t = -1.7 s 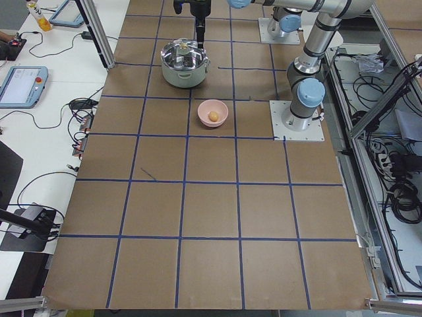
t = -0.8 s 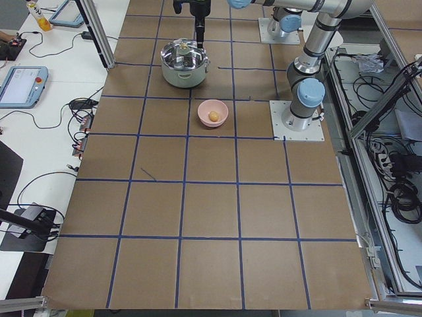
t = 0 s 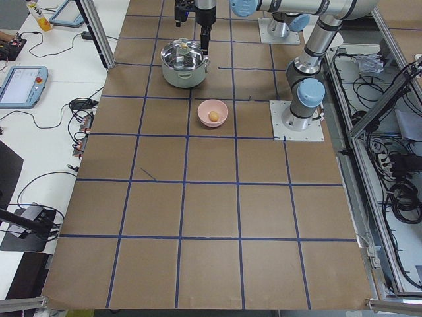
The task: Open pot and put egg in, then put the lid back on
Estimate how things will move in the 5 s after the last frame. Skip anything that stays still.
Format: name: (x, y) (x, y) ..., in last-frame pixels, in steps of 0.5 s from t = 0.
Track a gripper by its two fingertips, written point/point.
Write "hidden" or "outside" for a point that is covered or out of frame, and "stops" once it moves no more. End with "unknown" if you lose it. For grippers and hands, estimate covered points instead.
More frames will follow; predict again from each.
glass pot lid: (183, 54) (183, 54) (183, 54) (183, 48) (185, 35) (186, 23) (190, 15) (195, 7) (198, 0) stops
robot's left gripper: (206, 56)/(208, 42) (209, 76)/(211, 61) (213, 91)/(216, 75) (215, 106)/(219, 91) (215, 114)/(220, 100) (214, 117)/(221, 104) (213, 118)/(220, 105) (212, 119)/(221, 107) (211, 121)/(220, 110) (212, 123)/(221, 111) (212, 123)/(222, 113)
robot's right gripper: (179, 27)/(181, 18) (180, 47)/(183, 38) (183, 54)/(185, 45) (181, 52)/(182, 46) (180, 50)/(181, 44) (184, 21)/(186, 16) outside outside stops

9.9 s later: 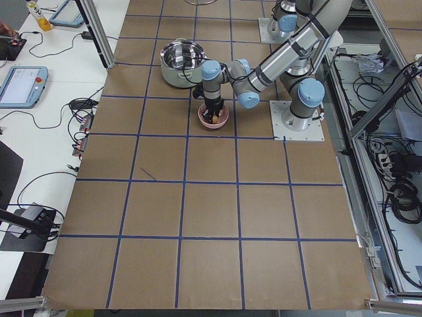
glass pot lid: (198, 0) (198, 0) (198, 0) (198, 0) (198, 0) (198, 0) (198, 0) (194, 0) (190, 0) (183, 21) (180, 36)
brown egg: (214, 119) (203, 99) (193, 81) (184, 64) (178, 55) stops
robot's left gripper: (211, 123)/(217, 117) (204, 113)/(208, 108) (191, 80)/(195, 74) (181, 61)/(182, 54) (179, 58)/(180, 52) (178, 58)/(179, 52) (179, 58)/(181, 46) (187, 60)/(189, 47) (204, 56)/(207, 43) (209, 51)/(210, 37) (206, 51)/(206, 37)
robot's right gripper: outside outside outside outside outside outside outside outside outside (179, 16)/(179, 11) (179, 39)/(179, 34)

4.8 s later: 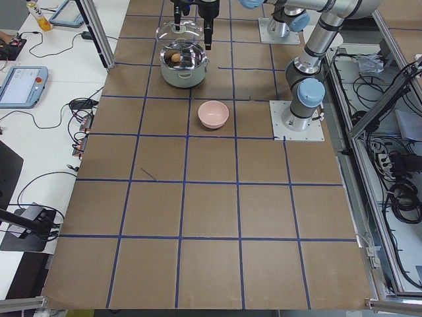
glass pot lid: (179, 34) (180, 39) (180, 45) (181, 51) (181, 53) stops
robot's right gripper: (178, 30)/(179, 26) (180, 42)/(180, 37) (180, 44)/(180, 39) (181, 48)/(181, 42) (181, 50)/(181, 44) (181, 51)/(181, 45) (181, 51)/(181, 46) (181, 51)/(181, 46) (181, 51)/(182, 41) (183, 38)/(183, 28) (193, 1)/outside

